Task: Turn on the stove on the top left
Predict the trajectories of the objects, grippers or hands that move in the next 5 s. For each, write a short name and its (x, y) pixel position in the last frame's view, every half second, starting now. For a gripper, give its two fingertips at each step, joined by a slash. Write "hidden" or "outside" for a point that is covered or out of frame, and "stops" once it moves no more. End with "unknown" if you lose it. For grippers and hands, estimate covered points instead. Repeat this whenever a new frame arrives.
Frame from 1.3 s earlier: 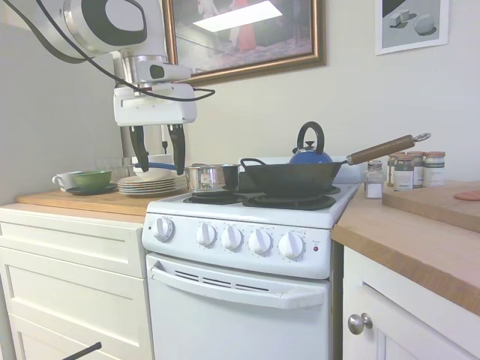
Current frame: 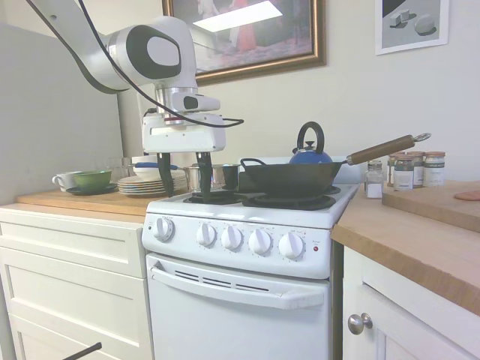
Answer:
gripper: (203, 196)/(174, 193) (209, 208)/(191, 207) (216, 214)/(210, 214) (225, 222)/(225, 222) (230, 226)/(230, 226) (229, 227)/(229, 227) (224, 226)/(224, 226) (222, 228)/(222, 228) (220, 229)/(220, 229) (219, 228)/(219, 228) (218, 234)/(218, 234)

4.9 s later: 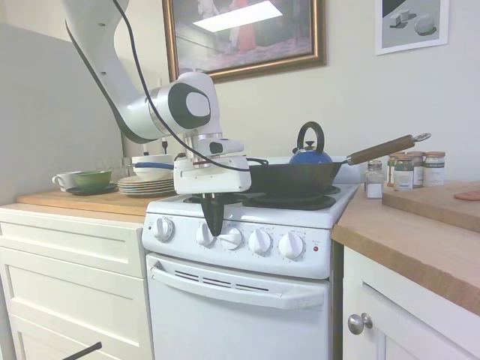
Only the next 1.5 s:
gripper: (217, 232)/(217, 232) (222, 244)/(222, 244) (221, 241)/(221, 241) (206, 214)/(206, 214)

